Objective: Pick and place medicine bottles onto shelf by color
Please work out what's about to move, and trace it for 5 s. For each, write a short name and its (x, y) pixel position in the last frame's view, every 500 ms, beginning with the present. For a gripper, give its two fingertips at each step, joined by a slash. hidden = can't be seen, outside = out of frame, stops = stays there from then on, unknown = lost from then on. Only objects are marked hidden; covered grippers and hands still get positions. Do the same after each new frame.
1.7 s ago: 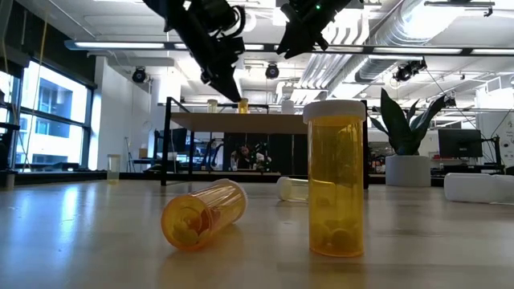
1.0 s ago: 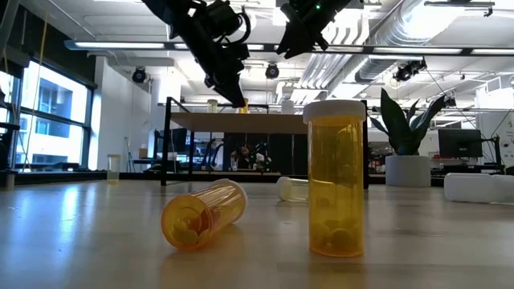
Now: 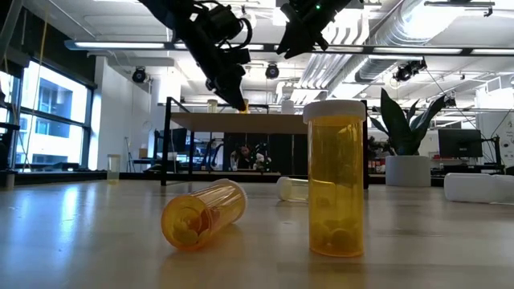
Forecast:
robot's left gripper: (241, 109)/(244, 109) (241, 108)/(244, 109) (238, 98)/(241, 98) (223, 60)/(227, 56) (208, 46)/(211, 38) (193, 23)/(193, 9) (184, 3)/outside (183, 7)/outside (183, 8)/outside (184, 10)/outside (185, 11)/outside
robot's right gripper: (278, 54)/(284, 58) (277, 54)/(284, 58) (280, 53)/(287, 57) (284, 48)/(290, 54) (299, 50)/(304, 60) (304, 31)/(308, 46) outside/(317, 6) outside outside/(329, 4) outside/(301, 1) (377, 32)/(291, 72)

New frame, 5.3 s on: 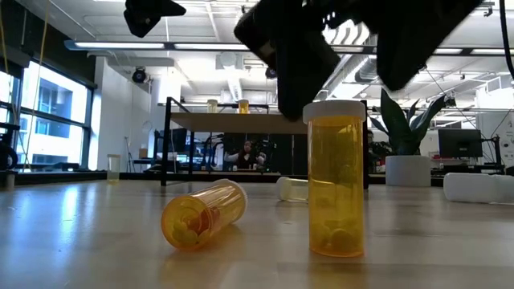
amber pill bottle: (335, 178) (335, 178) (336, 178) (333, 164) (299, 81) (259, 77) (252, 73) (248, 69) (244, 66) (243, 76) (244, 94)
robot's left gripper: (185, 11)/outside (184, 11)/outside (184, 11)/outside (186, 14)/outside (187, 19)/outside (175, 45)/(175, 29) (176, 58)/(180, 47) (175, 66)/(182, 58) (173, 70)/(182, 63) (172, 71)/(182, 64) (168, 75)/(177, 69)
robot's right gripper: (387, 94)/(298, 120) (371, 126)/(294, 139) (358, 142)/(311, 150) (355, 125)/(320, 135) (300, 46)/(287, 63) (256, 61)/(257, 72) (252, 65)/(254, 71) (254, 55)/(257, 58) (243, 61)/(247, 65) (240, 66)/(243, 69) (243, 85)/(245, 87)

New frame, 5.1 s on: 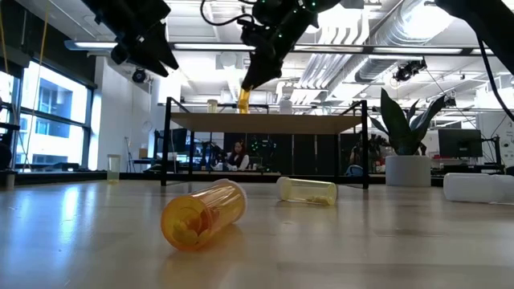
robot's right gripper: (243, 88)/(245, 90) (244, 96)/(246, 98) (242, 96)/(244, 98) (243, 96)/(244, 98) (242, 96)/(244, 98) (238, 93)/(241, 95) (240, 100)/(243, 102) (240, 99)/(242, 102) (239, 99)/(243, 101) (239, 99)/(243, 101) (235, 87)/(239, 90)

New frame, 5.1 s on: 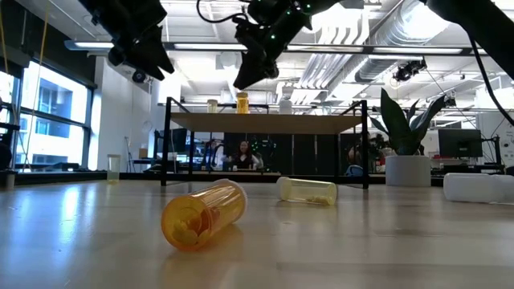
white medicine bottle: hidden hidden hidden hidden hidden hidden hidden hidden hidden (8, 138) (149, 50)
robot's left gripper: (164, 79)/(173, 73) (166, 78)/(172, 68) (134, 75)/(127, 58) (54, 58)/(13, 30) outside outside outside outside outside outside (148, 82)/(130, 66)
robot's right gripper: (234, 85)/(238, 87) (236, 54)/(240, 59) (226, 35)/(232, 44) outside/(214, 15) outside/(212, 4) outside/(212, 4) outside/(213, 5) outside/(213, 5) outside/(213, 4) outside outside

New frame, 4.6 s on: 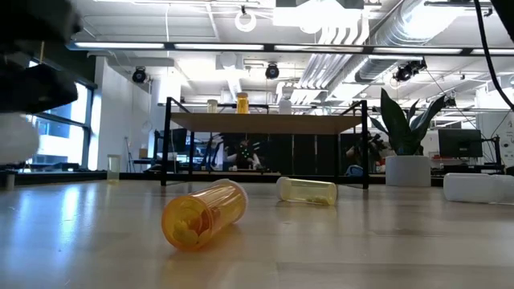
white medicine bottle: (8, 138) (162, 41) (215, 4) (235, 4) (239, 14) (241, 10) (242, 10) (242, 10) (251, 18) (272, 14) (293, 49)
robot's left gripper: outside (172, 63)/(158, 46) (229, 14)/outside (245, 14)/(246, 3) (244, 31)/(247, 23) (244, 25)/(249, 18) (244, 25)/(249, 18) (243, 26)/(248, 19) (239, 34)/(248, 23) (234, 36)/(244, 28) (233, 28)/(244, 21)
robot's right gripper: outside outside outside outside outside outside/(246, 6) outside/(241, 12) (240, 0)/(241, 9) (246, 12)/(248, 20) (268, 8)/(269, 14) (292, 44)/(294, 49)

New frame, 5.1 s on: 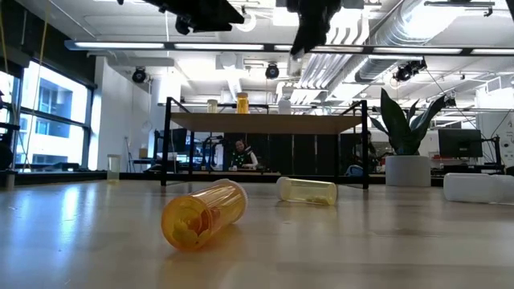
white medicine bottle: (296, 59) (288, 89) (285, 101) (284, 104) stops
robot's left gripper: (232, 28)/(243, 22) (222, 45)/(234, 42) (217, 44)/(230, 43) (217, 45)/(230, 44) (217, 45)/(230, 44) (216, 46)/(228, 45) (199, 44)/(211, 39) (181, 45)/(193, 35) (183, 45)/(193, 34) (185, 46)/(192, 33) (181, 51)/(187, 38)
robot's right gripper: (292, 57)/(293, 60) (283, 87)/(284, 89) (281, 94)/(283, 97) (280, 98)/(282, 101) (281, 100)/(283, 104) (279, 95)/(283, 99) (286, 77)/(290, 83) (311, 57)/(311, 70) (343, 52)/(347, 67) (412, 49)/(427, 65) outside

